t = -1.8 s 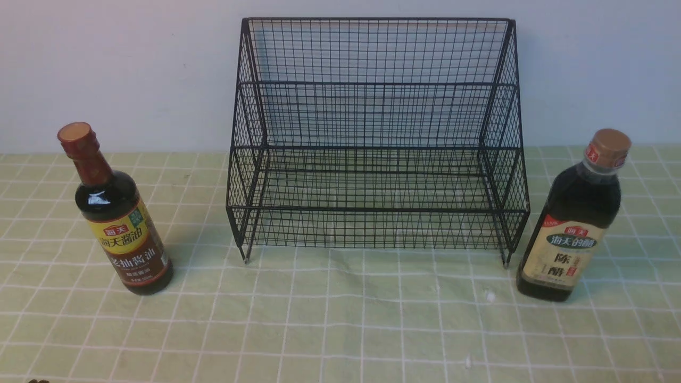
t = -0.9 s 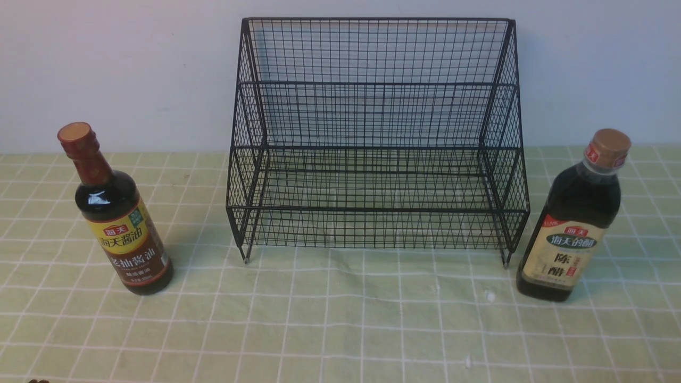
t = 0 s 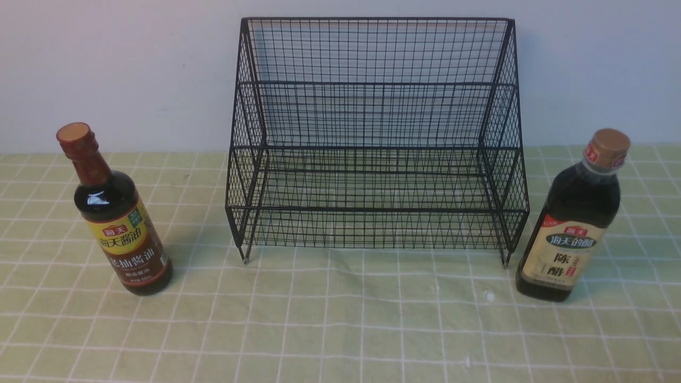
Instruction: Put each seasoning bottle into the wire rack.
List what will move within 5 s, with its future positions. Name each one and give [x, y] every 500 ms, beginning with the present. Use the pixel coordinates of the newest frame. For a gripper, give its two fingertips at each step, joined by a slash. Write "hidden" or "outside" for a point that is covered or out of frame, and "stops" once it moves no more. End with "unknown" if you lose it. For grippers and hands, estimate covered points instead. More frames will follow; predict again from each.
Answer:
soy sauce bottle with yellow and brown label: [117, 213] [117, 213] [117, 213] [117, 213] [118, 213] [109, 126] [159, 34] [261, 39] [270, 39] [280, 86] [286, 110]
robot's left gripper: outside [8, 61]/[80, 67] [44, 74]/[111, 73] [68, 114]/[128, 113] [89, 139]/[128, 137] [78, 74]/[106, 73] outside outside outside outside/[315, 4] [297, 49]/[318, 53]

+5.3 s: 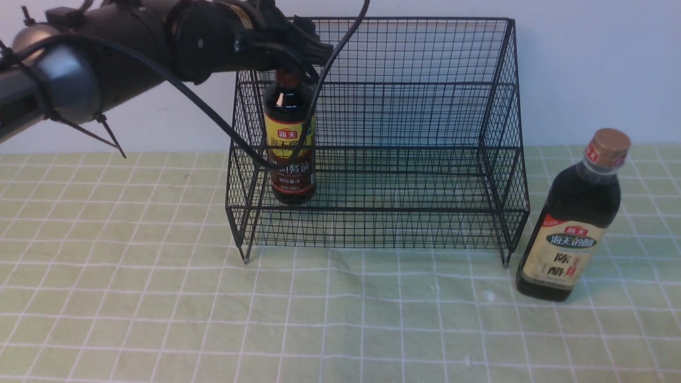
robot's left gripper: [284, 36]/[316, 43] outside outside [6, 97]/[6, 97] [5, 234]/[5, 234] outside outside stops

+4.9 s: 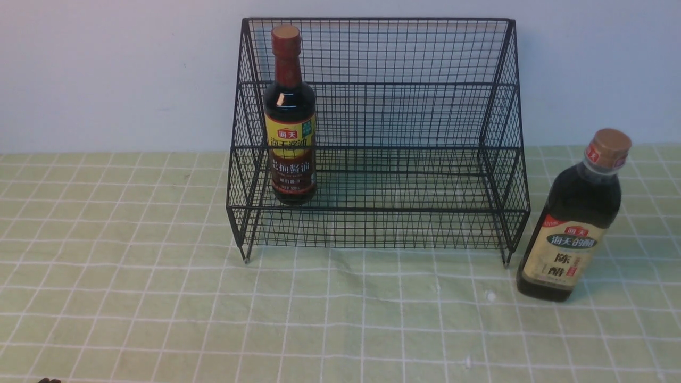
vinegar bottle with beige label: [575, 219] [575, 219] [575, 219] [580, 219] [624, 186] [575, 36] [466, 44] [458, 100] [455, 122] stops
robot's right gripper: outside [639, 102]/[650, 101] [590, 111]/[648, 100] [578, 152]/[619, 147] [618, 95]/[654, 90] outside outside [437, 55]/[462, 49] [443, 34]/[480, 26] outside outside

